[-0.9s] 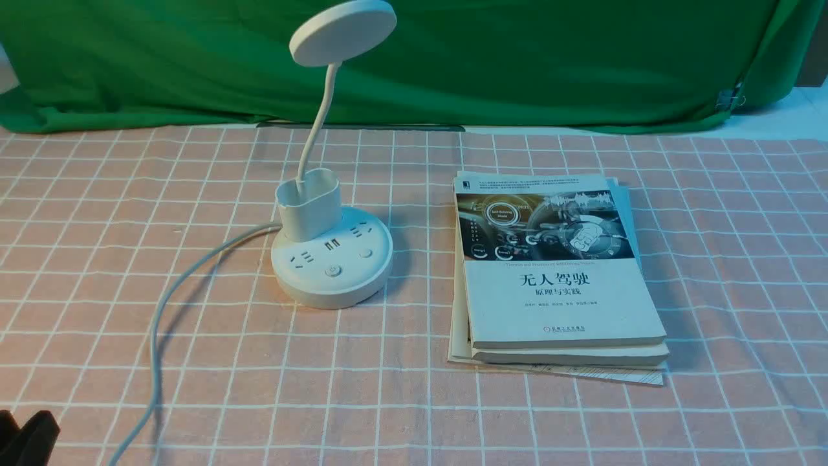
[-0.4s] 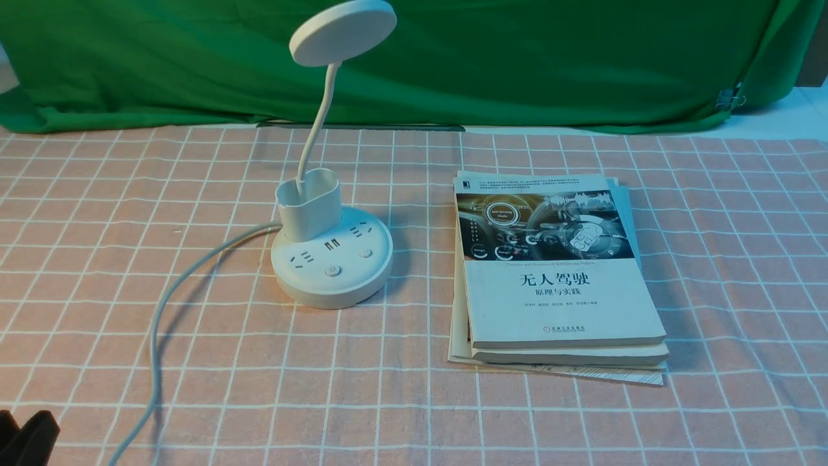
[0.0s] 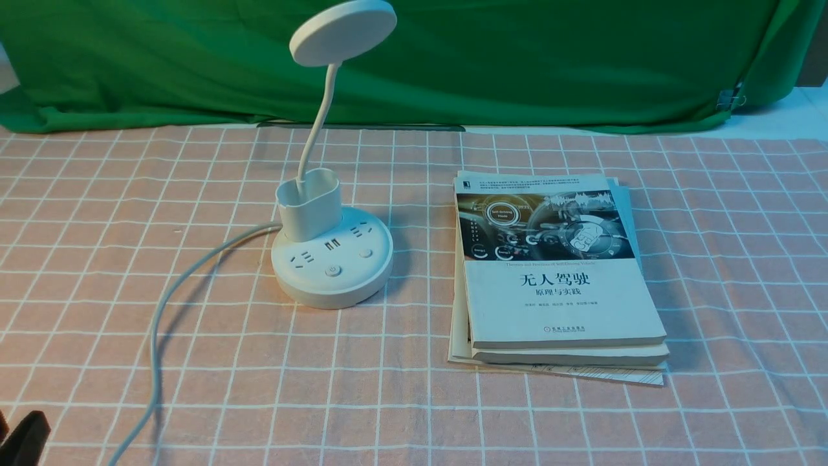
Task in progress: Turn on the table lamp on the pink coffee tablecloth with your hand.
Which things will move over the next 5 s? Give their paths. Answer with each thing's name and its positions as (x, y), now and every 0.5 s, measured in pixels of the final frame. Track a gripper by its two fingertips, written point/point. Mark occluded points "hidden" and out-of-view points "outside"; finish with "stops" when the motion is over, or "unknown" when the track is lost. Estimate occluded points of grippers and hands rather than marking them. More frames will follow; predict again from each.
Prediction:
robot's left gripper: outside/(35, 426) outside/(17, 388) outside outside (193, 302)/(197, 301) (361, 254)/(361, 254) (371, 245)/(371, 246) (371, 217)/(371, 217) (285, 254)/(285, 254) (121, 301)/(121, 301) (151, 445)/(151, 445)

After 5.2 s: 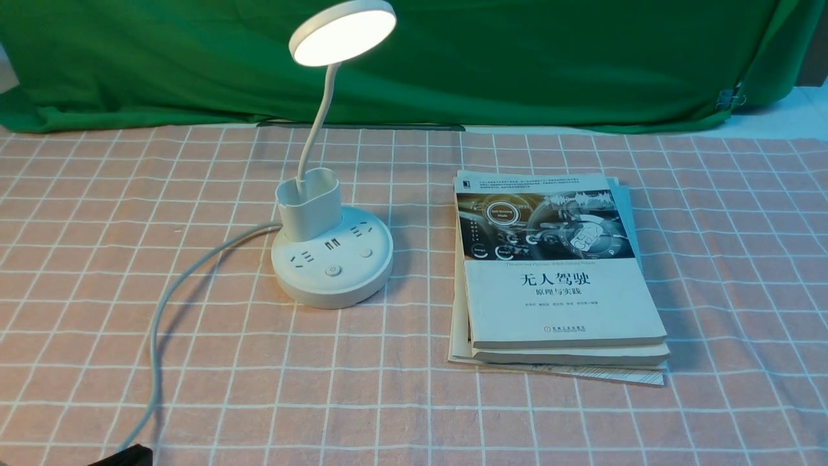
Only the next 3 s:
robot's left gripper: (145, 462)/(146, 462) (33, 422)/(34, 422) (34, 428)/(35, 428) (30, 419)/(31, 419) stops

